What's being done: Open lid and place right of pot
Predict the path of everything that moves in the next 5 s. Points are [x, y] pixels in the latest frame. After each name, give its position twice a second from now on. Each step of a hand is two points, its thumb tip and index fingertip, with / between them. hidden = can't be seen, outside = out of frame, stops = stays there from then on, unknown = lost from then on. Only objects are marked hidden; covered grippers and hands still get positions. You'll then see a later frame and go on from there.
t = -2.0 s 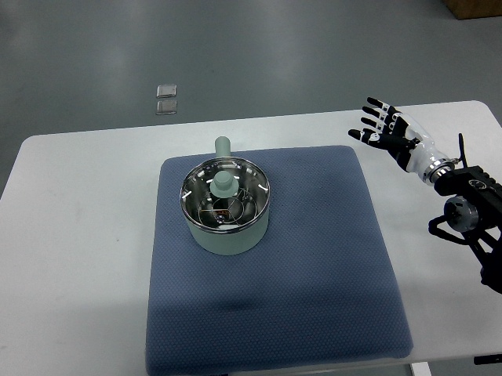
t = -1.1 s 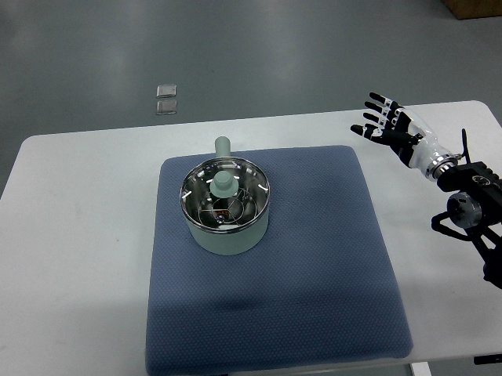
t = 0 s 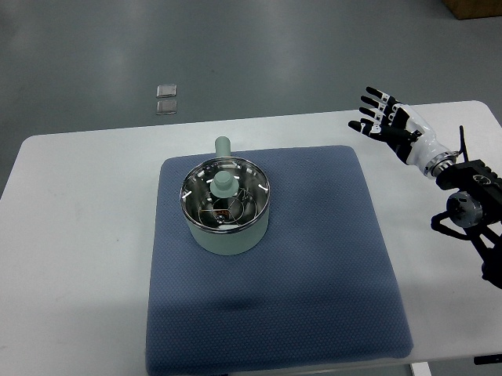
white and black robot hand: [349, 124]/[360, 109] [347, 126]/[358, 110] [346, 123]/[354, 106] [305, 143]/[301, 89] [273, 172]/[241, 112] [249, 173]/[199, 123] [235, 176]/[181, 142] [238, 183]/[190, 159] [237, 186]/[196, 169] [228, 184]/[196, 173] [229, 184]/[199, 172]

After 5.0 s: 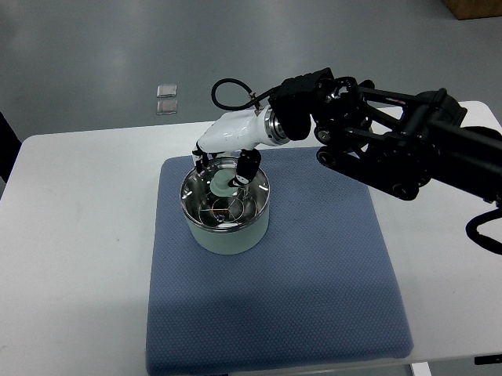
glass lid with green knob: [224, 192] [225, 193] [224, 192] [224, 191] [224, 191] [222, 192] [240, 185] [290, 167] [319, 179] [318, 203] [318, 208]
white and black robot hand: [229, 184]/[199, 172] [231, 186]/[202, 176] [231, 184]/[208, 178] [231, 183]/[210, 178] [230, 183]/[211, 179] [229, 183]/[209, 179] [247, 176]/[227, 171] [298, 158]/[280, 151] [326, 172]/[309, 164] [326, 195]/[308, 187] [337, 207]/[300, 176]

